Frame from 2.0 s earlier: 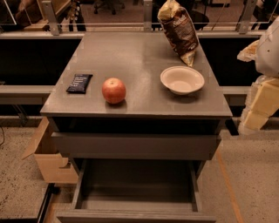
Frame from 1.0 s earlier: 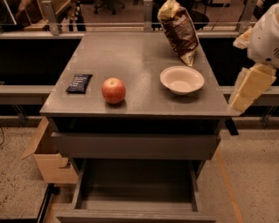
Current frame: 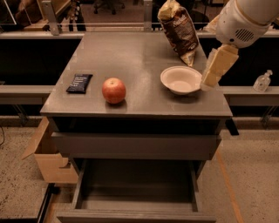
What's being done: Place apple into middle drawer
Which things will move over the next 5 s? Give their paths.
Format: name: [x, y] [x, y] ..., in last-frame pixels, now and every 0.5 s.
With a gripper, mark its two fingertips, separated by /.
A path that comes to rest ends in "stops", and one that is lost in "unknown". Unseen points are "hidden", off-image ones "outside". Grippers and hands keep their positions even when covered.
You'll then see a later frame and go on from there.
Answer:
robot gripper: [205, 88]/[205, 29] [195, 97]/[194, 40] [182, 105]/[177, 51] [167, 111]/[163, 58] [152, 113]/[151, 62] [142, 113]/[143, 61] [135, 113]/[136, 61] [129, 113]/[130, 63] [126, 113]/[126, 64] [123, 113]/[122, 65] [119, 113]/[117, 66]

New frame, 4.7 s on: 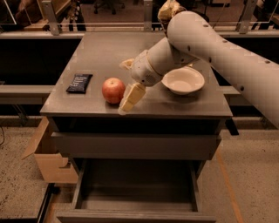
red apple: [114, 91] [114, 91] [114, 91] [114, 92] [114, 93] [122, 92] [132, 98] [142, 108] [148, 119] [147, 124] [145, 135]
robot gripper: [122, 113]/[120, 65] [118, 113]/[115, 66] [115, 111]/[111, 71] [111, 107]/[108, 79] [110, 106]/[107, 82] [119, 106]/[114, 80] [128, 113]/[124, 85] [136, 123]/[134, 95] [142, 135]/[139, 107] [140, 139]/[139, 112] [137, 149]/[138, 122]

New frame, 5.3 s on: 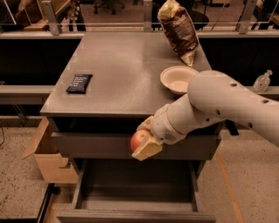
red apple: [143, 142] [142, 152] [141, 162] [142, 163] [145, 166] [149, 172] [149, 178] [147, 182] [146, 185] [145, 185] [143, 183]
robot gripper: [135, 156]/[137, 129] [134, 166]/[137, 140] [132, 175]/[137, 149] [134, 176]/[139, 150] [136, 178]/[142, 154] [140, 184]/[146, 161] [140, 189]/[146, 166] [139, 191]/[146, 171] [138, 193]/[146, 173] [137, 193]/[145, 174] [135, 191]/[143, 173]

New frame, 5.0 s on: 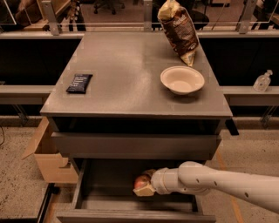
red apple: [143, 183] [142, 183] [142, 183] [141, 183] [141, 183] [171, 197] [181, 195] [181, 193] hidden [182, 186] [181, 186]
robot gripper: [135, 191]/[143, 173] [134, 190]/[142, 172] [134, 190]/[142, 172] [134, 190]/[142, 172] [133, 190]/[141, 172] [132, 202]/[151, 165] [134, 201]/[153, 164] [141, 199]/[165, 163] [150, 198]/[178, 163] [159, 199]/[192, 166] [169, 199]/[207, 172]

